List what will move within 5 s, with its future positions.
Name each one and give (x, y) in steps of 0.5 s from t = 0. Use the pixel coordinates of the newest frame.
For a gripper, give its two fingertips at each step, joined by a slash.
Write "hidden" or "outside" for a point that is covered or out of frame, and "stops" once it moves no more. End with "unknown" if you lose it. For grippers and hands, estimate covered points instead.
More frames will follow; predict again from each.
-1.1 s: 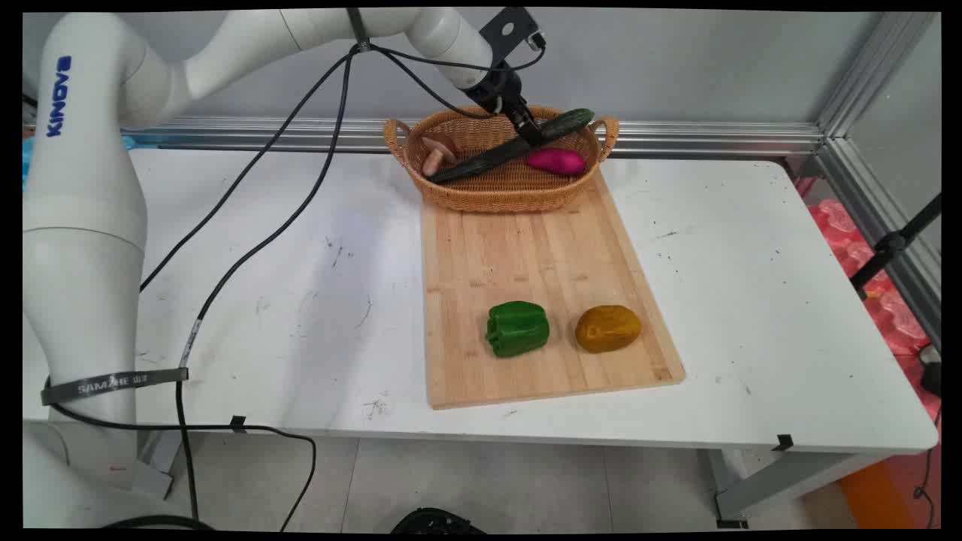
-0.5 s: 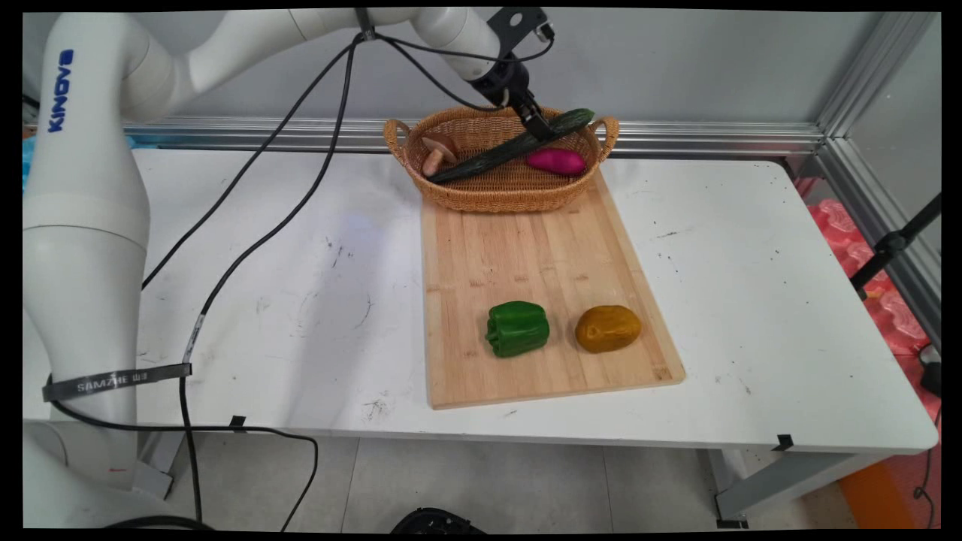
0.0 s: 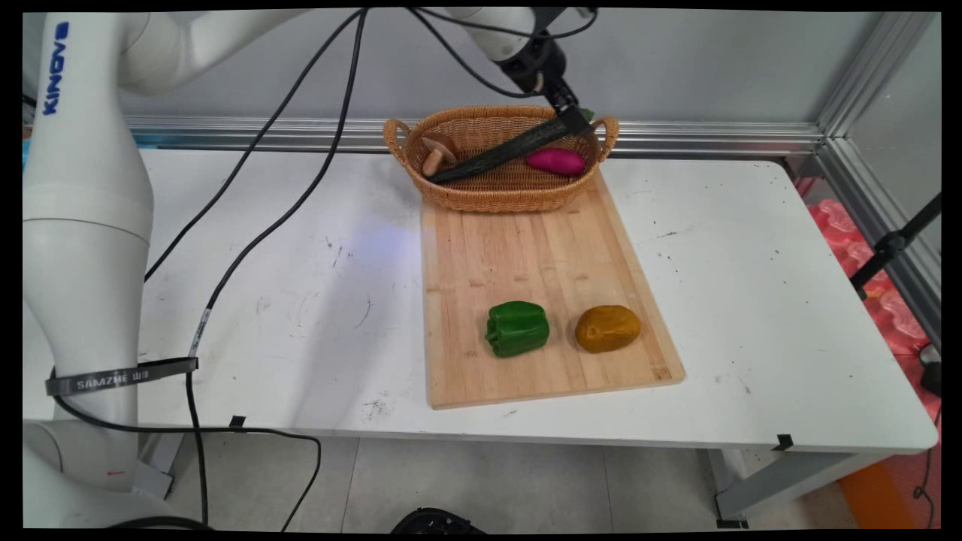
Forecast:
yellow-brown potato: (607, 328) (607, 328) (607, 328) (607, 328) (607, 328) (607, 328) (614, 327) (625, 301) (628, 247) (593, 190) (568, 154)
robot gripper: (580, 128)/(567, 101) (618, 173)/(600, 140) (624, 244)/(608, 203) (617, 312)/(603, 267) (608, 347)/(597, 301) (608, 355)/(598, 312) (614, 347)/(606, 317) (623, 317)/(615, 294) (626, 262)/(618, 240) (591, 204)/(585, 183) (564, 171)/(558, 151)

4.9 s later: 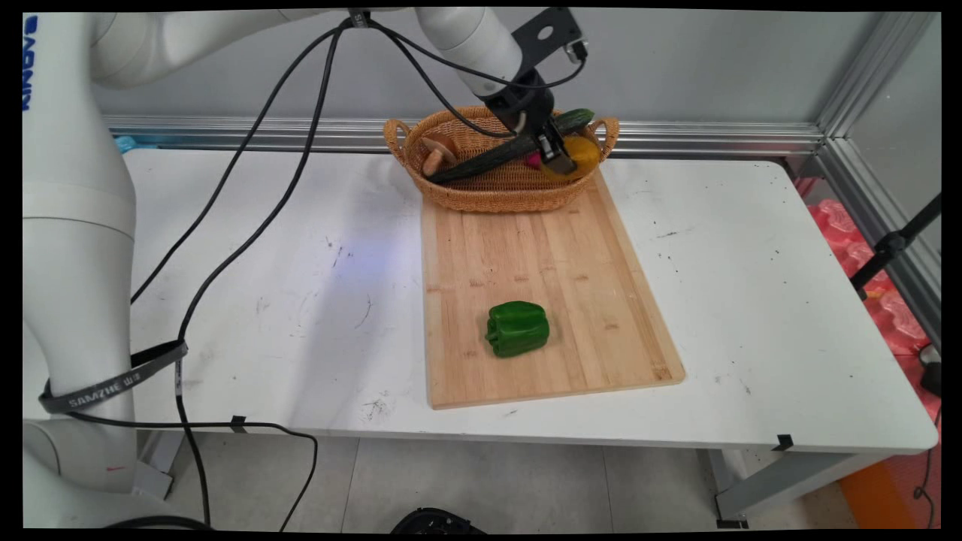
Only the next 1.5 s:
yellow-brown potato: (570, 153) (560, 159) (551, 166) (543, 171)
robot gripper: (565, 170)/(559, 150) (554, 175)/(548, 153) (544, 181)/(537, 155) (534, 186)/(526, 158)

